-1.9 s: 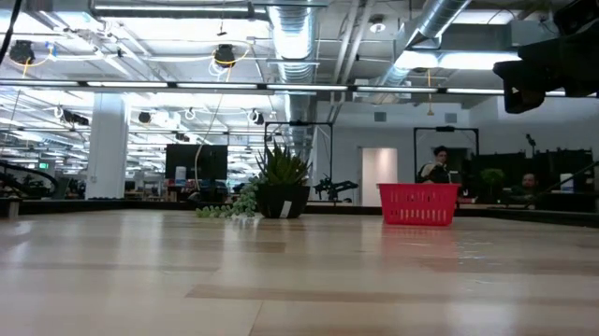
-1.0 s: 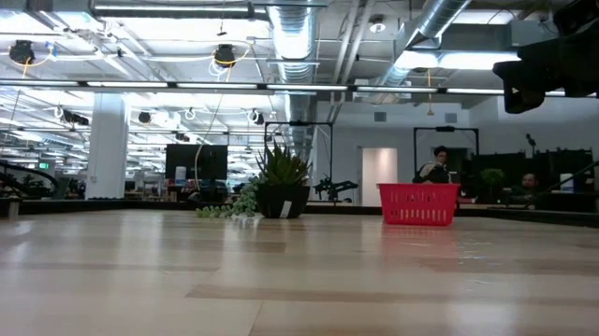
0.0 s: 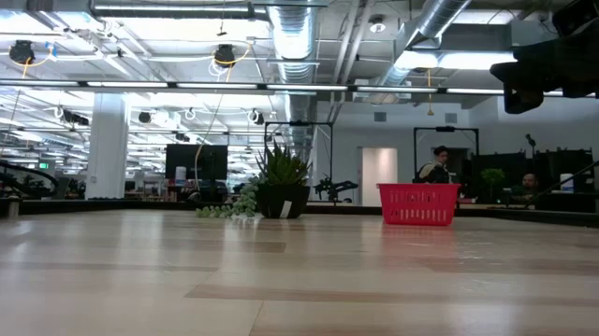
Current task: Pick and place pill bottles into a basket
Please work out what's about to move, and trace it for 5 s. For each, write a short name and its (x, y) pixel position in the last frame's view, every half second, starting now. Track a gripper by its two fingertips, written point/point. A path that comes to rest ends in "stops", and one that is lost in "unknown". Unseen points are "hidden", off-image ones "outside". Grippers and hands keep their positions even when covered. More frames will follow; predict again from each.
yellow pill bottle: hidden hidden (139, 106) (233, 78) (330, 74) (387, 123) (388, 160) (385, 170) (387, 170) (405, 214) (405, 214)
robot's left gripper: outside outside (63, 129)/(44, 125) (252, 76)/(254, 75) (332, 66)/(336, 63) (388, 115)/(393, 113) (392, 150)/(398, 149) (387, 161)/(392, 160) (389, 157)/(395, 156) (397, 145)/(406, 142) (406, 37)/(408, 23)

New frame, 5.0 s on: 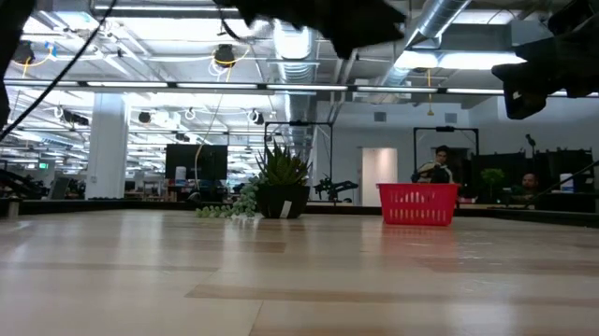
robot's left gripper: (406, 37)/(408, 23) outside outside outside outside outside outside (124, 38)/(92, 22) (119, 53)/(84, 36) stops
robot's right gripper: (515, 55)/(494, 70) (515, 56)/(494, 71) (500, 64)/(483, 77) (490, 69)/(477, 83) (478, 76)/(468, 90) (474, 78)/(465, 93) (473, 78)/(465, 93) (469, 109)/(463, 123) (469, 116)/(463, 129) (470, 153)/(465, 161) (448, 150)/(444, 152)

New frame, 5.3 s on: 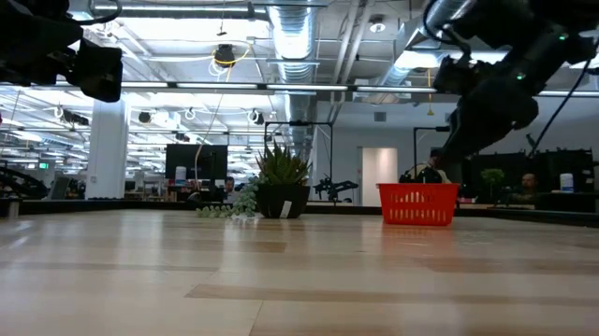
yellow pill bottle: (405, 214) (405, 214) (383, 212) (360, 210) (330, 208) (284, 209) (276, 212) (278, 229) stops
red plastic basket: (418, 203) (418, 203) (397, 198) (375, 193) (347, 188) (306, 184) (301, 182) (305, 201) stops
robot's right gripper: (439, 166)/(436, 166) (439, 187)/(437, 186) (426, 191)/(424, 190) (399, 157)/(399, 157) (374, 162)/(373, 163) (339, 144)/(338, 145) (349, 139)/(346, 141) (341, 135)/(327, 145) (450, 157)/(426, 165) (497, 32)/(468, 48) outside/(474, 8)

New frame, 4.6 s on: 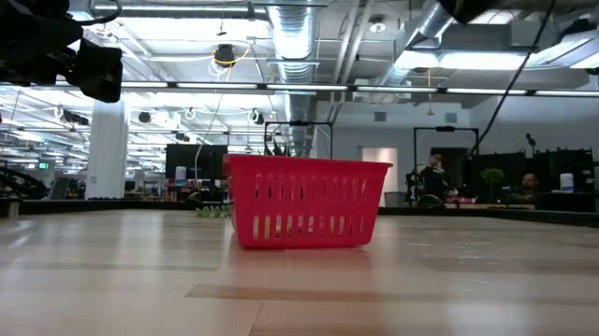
pink pill bottle: hidden hidden hidden hidden hidden hidden hidden hidden hidden (522, 67) (444, 104)
robot's right gripper: (488, 1)/(461, 19) outside/(481, 2) outside outside/(515, 3) outside outside/(594, 80) outside outside outside (500, 12)/(467, 26) (369, 66)/(352, 73)

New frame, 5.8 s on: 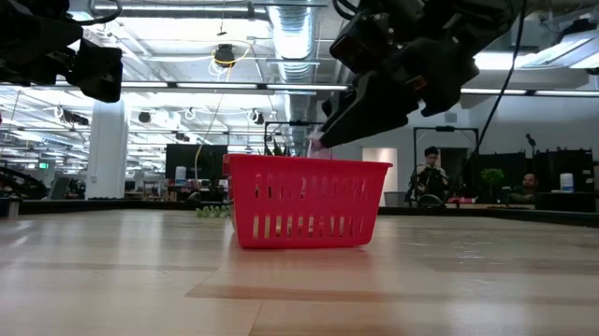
pink pill bottle: (319, 162) (316, 198) (315, 205) stops
robot's right gripper: (325, 140)/(315, 144) (328, 142)/(311, 147) (364, 130)/(341, 136) (453, 62)/(421, 77) (517, 98)/(476, 115) (532, 75)/(495, 96) outside/(568, 115) outside outside outside outside

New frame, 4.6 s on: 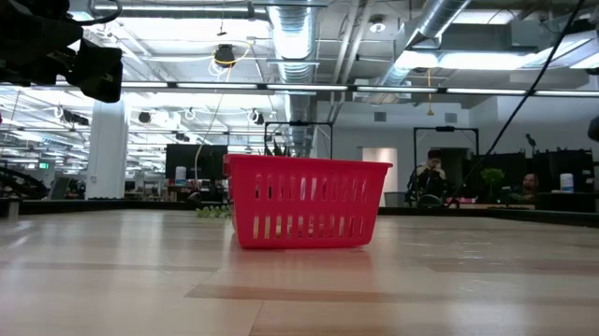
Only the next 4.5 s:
green pill bottle: hidden hidden (478, 51) (401, 38) (336, 105) (296, 152) (303, 178) (310, 203) (315, 224) (315, 224)
robot's right gripper: outside outside (523, 43)/(496, 60) (408, 29)/(395, 40) (332, 84)/(322, 94) (305, 143)/(295, 151) (307, 156)/(295, 166) (303, 123)/(278, 141) (365, 40)/(335, 58) (415, 24)/(387, 38)

